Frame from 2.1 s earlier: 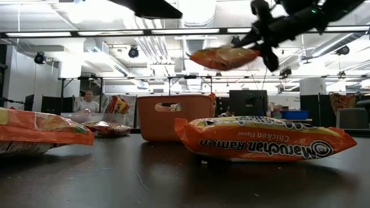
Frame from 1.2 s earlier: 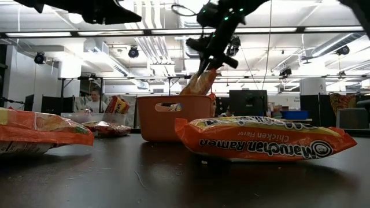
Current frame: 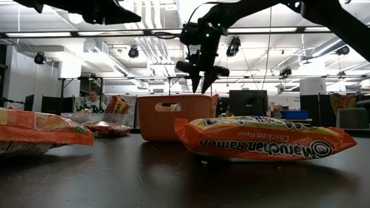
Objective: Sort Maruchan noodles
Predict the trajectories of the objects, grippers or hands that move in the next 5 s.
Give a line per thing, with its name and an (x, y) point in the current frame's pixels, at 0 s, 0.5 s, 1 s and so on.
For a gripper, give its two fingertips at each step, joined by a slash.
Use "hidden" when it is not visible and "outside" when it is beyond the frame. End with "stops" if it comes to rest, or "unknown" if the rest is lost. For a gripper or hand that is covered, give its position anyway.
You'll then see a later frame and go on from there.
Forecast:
left gripper: (141, 20)/(140, 18) (140, 25)/(139, 23) (136, 58)/(137, 56) (116, 88)/(119, 86) (89, 109)/(99, 111) (91, 120)/(102, 121) (91, 128)/(105, 130) (86, 129)/(109, 134) (88, 124)/(110, 128) (95, 115)/(110, 115) (103, 106)/(110, 102)
right gripper: (194, 93)/(203, 94) (186, 67)/(194, 68) (197, 65)/(203, 68) (208, 44)/(211, 50) (216, 30)/(217, 36) (220, 43)/(221, 47) (223, 54)/(225, 57) (224, 59)/(226, 63) stops

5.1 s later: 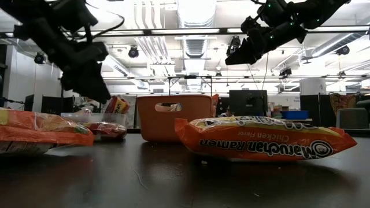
red ramen packet: (101, 131) (101, 131) (103, 131) (101, 127) (110, 120) (112, 94) (114, 68) (113, 61) (108, 81) (103, 102) (103, 108)
left gripper: (104, 104)/(110, 99) (87, 123)/(100, 119) (84, 130)/(98, 126) (94, 127)/(98, 125) (110, 107)/(114, 106) (109, 81)/(113, 80) (109, 55)/(113, 54) (108, 48)/(112, 47) (106, 70)/(109, 70) (103, 92)/(107, 93) (104, 99)/(107, 99)

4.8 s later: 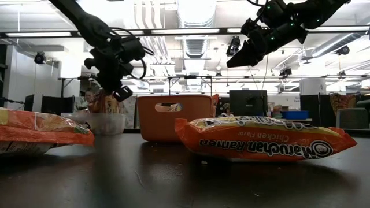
red ramen packet: (102, 107) (103, 110) (103, 109) (103, 109) (103, 109) (104, 110) (105, 111) (109, 113) (109, 115) (108, 117) (107, 118)
left gripper: (103, 98)/(106, 98) (105, 102)/(109, 101) (108, 96)/(111, 96) (105, 69)/(109, 70) (106, 87)/(110, 88) (98, 96)/(102, 97) (95, 96)/(99, 97) (104, 91)/(108, 92) (107, 99)/(111, 99) (109, 104)/(113, 104) (106, 104)/(110, 104)

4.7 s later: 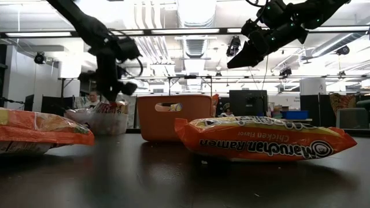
blue ramen packet: (71, 132) (71, 132) (71, 132) (71, 132) (71, 132) (71, 132) (71, 132) (73, 131) (87, 120) (113, 98) (148, 83)
left gripper: (110, 103)/(114, 103) (104, 104)/(108, 104) (103, 99)/(107, 98) (106, 88)/(110, 87) (91, 98)/(99, 97) (64, 122)/(79, 122) (61, 131)/(73, 131) (66, 132)/(72, 132) (81, 112)/(86, 111) (106, 81)/(110, 79) (140, 68)/(143, 66)
right gripper: (227, 64)/(228, 68) (227, 64)/(228, 68) (227, 64)/(228, 68) (227, 64)/(228, 68) (226, 64)/(228, 68) (226, 63)/(228, 67) (226, 63)/(227, 67) (225, 62)/(227, 66) (225, 61)/(227, 65) (222, 53)/(223, 59) (218, 39)/(217, 46)

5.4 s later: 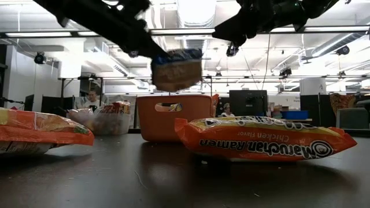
blue ramen packet: (176, 70) (174, 96) (172, 117) (172, 119) (172, 121) (172, 122) (172, 120) (171, 119) stops
left gripper: (167, 57)/(170, 55) (168, 78)/(170, 76) (167, 94)/(169, 92) (159, 94)/(161, 91) (151, 94)/(153, 91) (146, 94)/(149, 91) (146, 93)/(149, 90) (149, 89)/(152, 85) (150, 85)/(153, 82) (155, 58)/(157, 54) (153, 24)/(154, 20)
right gripper: (214, 28)/(212, 36) (214, 28)/(212, 36) (213, 33)/(211, 40) (207, 52)/(207, 59) (201, 71)/(202, 78) (197, 85)/(200, 94) (195, 98)/(201, 105) (193, 101)/(200, 106) (193, 90)/(197, 92) (208, 67)/(217, 73) (224, 87)/(230, 89)

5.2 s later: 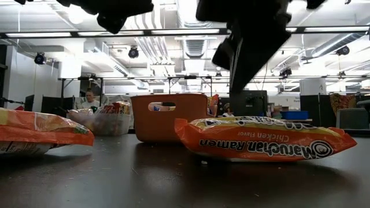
orange plastic basket: (170, 118) (170, 118) (170, 118) (170, 118) (172, 118) (176, 118) stops
orange chicken ramen packet: (265, 139) (262, 135) (269, 135) (269, 135) (269, 135) (269, 135) (269, 135) (269, 135) (268, 133) (267, 128) (266, 124)
left gripper: (152, 10)/(153, 6) (152, 13)/(153, 8) (177, 31)/(179, 25) (222, 64)/(226, 57) (231, 113)/(234, 108) (227, 124)/(231, 118) (228, 121)/(232, 115) (232, 108)/(236, 102) (232, 113)/(235, 107) (229, 125)/(232, 119) (226, 136)/(230, 130)
right gripper: (230, 96)/(234, 96) (242, 120)/(249, 121) (274, 85)/(279, 86) (286, 90)/(291, 93) (284, 99)/(291, 110) (273, 111)/(286, 124) (272, 117)/(286, 127) (270, 118)/(284, 127) (269, 114)/(284, 125) (270, 107)/(286, 122) (272, 99)/(289, 119)

